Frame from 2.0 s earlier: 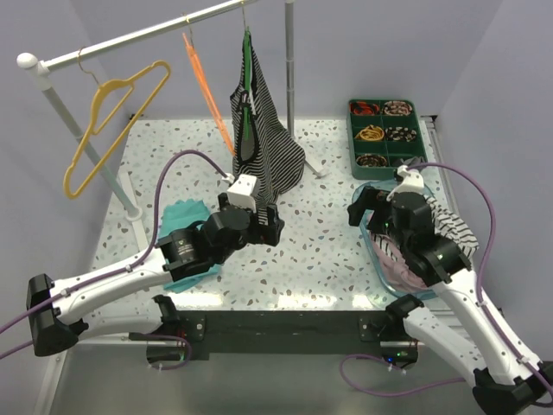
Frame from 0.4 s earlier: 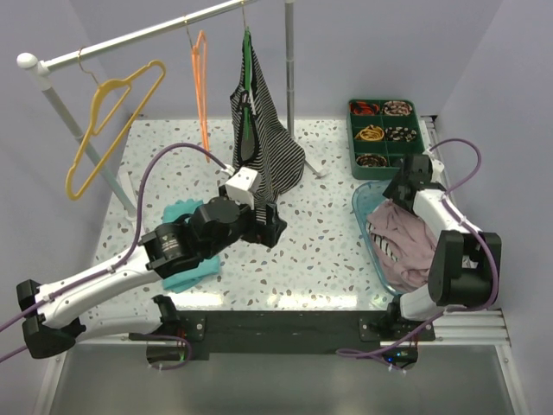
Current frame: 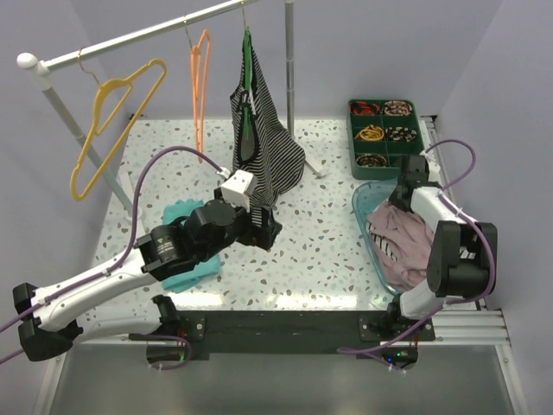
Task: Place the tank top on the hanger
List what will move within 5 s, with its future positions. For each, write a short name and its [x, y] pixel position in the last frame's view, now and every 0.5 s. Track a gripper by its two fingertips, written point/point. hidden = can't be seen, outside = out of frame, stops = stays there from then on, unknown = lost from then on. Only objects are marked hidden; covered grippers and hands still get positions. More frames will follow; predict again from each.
pink tank top: [406, 245] [402, 197] [341, 203] [307, 232] [302, 237] [299, 239] [294, 241] [289, 243] stops
robot's left gripper: [250, 213]/[280, 225] [237, 195]/[270, 203] [207, 177]/[243, 178] [216, 182]/[252, 183] [245, 194]/[279, 200] [243, 195]/[277, 200] [233, 192]/[266, 194] [217, 203]/[249, 201] [265, 235]/[287, 242] [259, 253]/[278, 259] [267, 266]/[267, 266]
robot's right gripper: [400, 205]/[400, 205] [412, 105]/[412, 105] [311, 124]/[311, 124] [320, 201]/[351, 202] [358, 207]/[377, 213] [355, 212]/[364, 214] [345, 202]/[345, 202] [270, 268]/[292, 260] [322, 232]/[342, 231] [318, 237]/[339, 233] [320, 228]/[321, 228]

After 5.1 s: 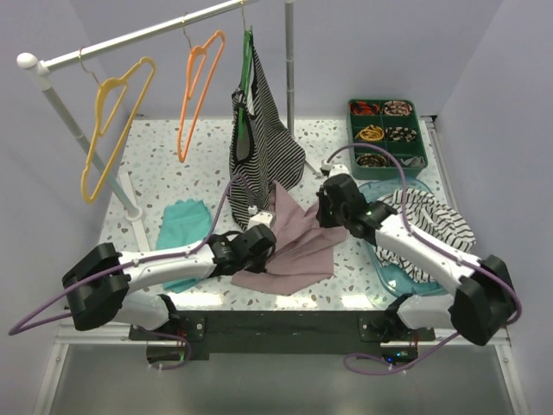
pink tank top: [289, 245] [284, 221] [293, 184] [291, 199] [278, 239] stops
orange hanger: [198, 86] [199, 86] [199, 86] [200, 86] [200, 86] [200, 86] [200, 86] [200, 86] [197, 83] [185, 73] [186, 88]
robot's left gripper: [263, 262]/[263, 262] [250, 186]/[250, 186] [244, 114]/[244, 114] [229, 210]/[235, 211] [237, 227]/[248, 229] [232, 154]/[250, 158] [184, 91]/[210, 87] [187, 100]/[205, 99] [193, 109]/[195, 109] [181, 95]/[182, 95] [176, 117]/[176, 117]
robot's right gripper: [319, 216]/[319, 216] [332, 165]/[332, 165] [350, 97]/[350, 97] [267, 231]/[268, 231] [280, 230]/[301, 224] [306, 224]/[326, 221] [302, 228]/[322, 225] [301, 232]/[320, 228] [301, 232]/[320, 228] [302, 231]/[320, 227] [304, 225]/[323, 221]

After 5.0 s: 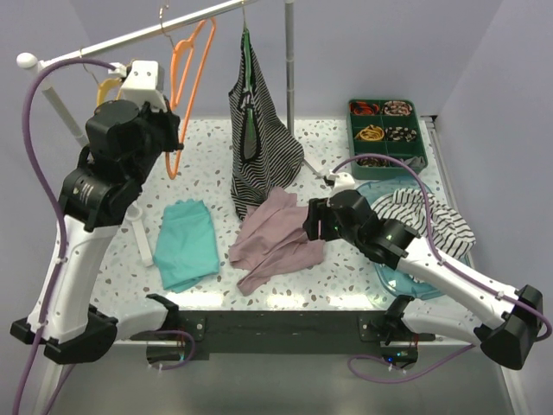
orange hanger: [186, 88] [241, 108] [314, 162] [270, 207] [243, 232] [245, 253] [257, 251] [270, 247] [276, 244] [288, 237] [290, 237]
robot's left gripper: [176, 117]/[176, 117] [200, 127]/[201, 128] [286, 187]/[286, 187] [245, 219]/[245, 219] [221, 244]/[222, 245] [222, 262]/[222, 263] [228, 267]/[228, 268] [247, 258]/[247, 258] [253, 257]/[253, 257] [266, 253]/[267, 253] [269, 253]/[269, 253]
robot's right gripper: [304, 225]/[323, 221] [323, 217]/[341, 215] [341, 231]/[359, 232] [320, 240]/[336, 238] [305, 232]/[321, 228] [313, 226]/[323, 225] [322, 226]/[322, 226] [323, 219]/[324, 219] [313, 208]/[313, 208] [309, 208]/[315, 206] [297, 221]/[315, 206]

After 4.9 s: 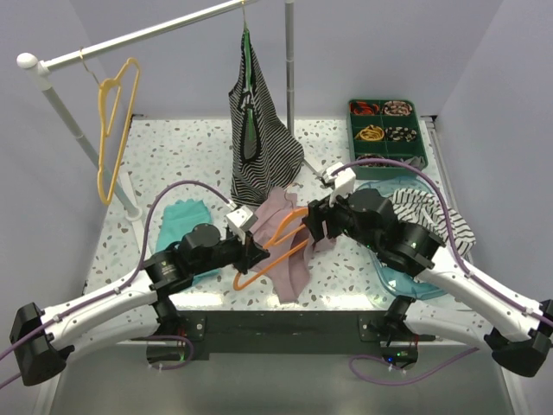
pink tank top: [286, 239] [286, 239] [284, 240] [284, 241] [284, 243] [288, 250] [292, 256] stops
orange hanger: [290, 236] [288, 239] [288, 237] [288, 240] [289, 240] [291, 241] [297, 240] [304, 234] [311, 229] stops
robot's left gripper: [268, 252]/[269, 252] [267, 257]/[267, 257] [263, 252]/[263, 253] [257, 251]/[257, 251] [257, 245]/[257, 245] [249, 248]/[249, 249] [248, 249]/[248, 249] [236, 202]/[254, 224] [270, 251]/[279, 264] [299, 290]/[313, 298] [312, 299]/[328, 304]
robot's right gripper: [303, 219]/[322, 206] [291, 229]/[302, 211] [290, 228]/[301, 206] [287, 232]/[291, 220] [287, 231]/[290, 217] [287, 246]/[287, 226] [288, 239]/[288, 238] [294, 229]/[295, 228] [304, 215]/[304, 214] stops

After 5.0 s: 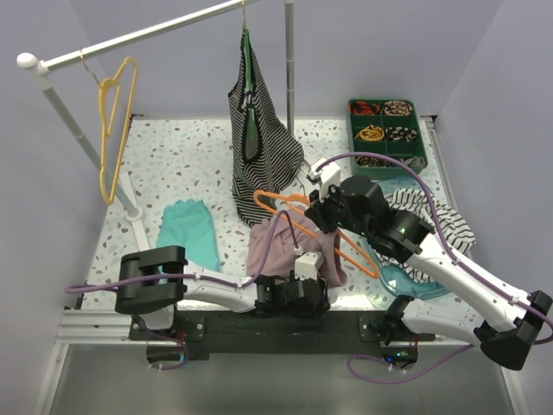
pink tank top: [296, 257] [297, 252] [294, 251] [292, 250] [290, 247] [289, 246] [288, 244] [284, 239] [280, 231] stops
orange hanger: [313, 226] [313, 226] [308, 225] [305, 227] [311, 228] [314, 227] [315, 226] [312, 225] [306, 216] [300, 213] [295, 213]
robot's left gripper: [312, 299]/[328, 304] [299, 280]/[299, 280] [243, 220]/[243, 220] [236, 222]/[236, 222] [230, 209]/[230, 209] [230, 212]/[230, 212] [230, 217]/[230, 217] [230, 196]/[230, 196] [231, 179]/[231, 179] [231, 170]/[231, 170] [222, 143]/[235, 162]
robot's right gripper: [306, 211]/[307, 211] [307, 211]/[307, 211] [303, 211]/[304, 210] [302, 216]/[302, 215] [306, 217]/[307, 216] [310, 214]/[311, 213] [314, 212]/[315, 211] [309, 217]/[310, 216] [306, 206]/[306, 205] [300, 199]/[301, 198] [295, 203]/[295, 202]

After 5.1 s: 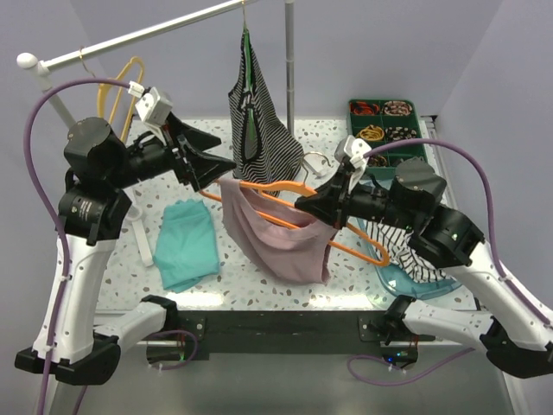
pink tank top: [279, 235] [277, 230] [269, 247] [273, 254] [278, 261] [284, 268] [284, 267] [283, 262] [280, 255] [278, 250] [278, 246]
orange hanger: [294, 214] [292, 193] [281, 208] [286, 217] [292, 226] [297, 234] [295, 230] [289, 220] [282, 208] [277, 203] [272, 202]
robot's left gripper: [220, 140]/[235, 161] [184, 115]/[204, 169] [229, 154]/[235, 191] [249, 187]/[248, 220] [259, 208]/[258, 226] [263, 224]/[263, 226] [261, 226]/[261, 228] [256, 223]/[257, 225] [253, 215]/[254, 217] [249, 209]/[250, 211] [241, 211]/[242, 213]
robot's right gripper: [296, 201]/[297, 199] [310, 180]/[310, 178] [282, 196]/[283, 194] [296, 213]/[296, 211] [297, 218]/[298, 217] [297, 222]/[297, 221] [295, 210]/[302, 193] [317, 193]/[337, 173] [313, 213]/[328, 202] [312, 206]/[314, 205] [330, 182]/[330, 182]

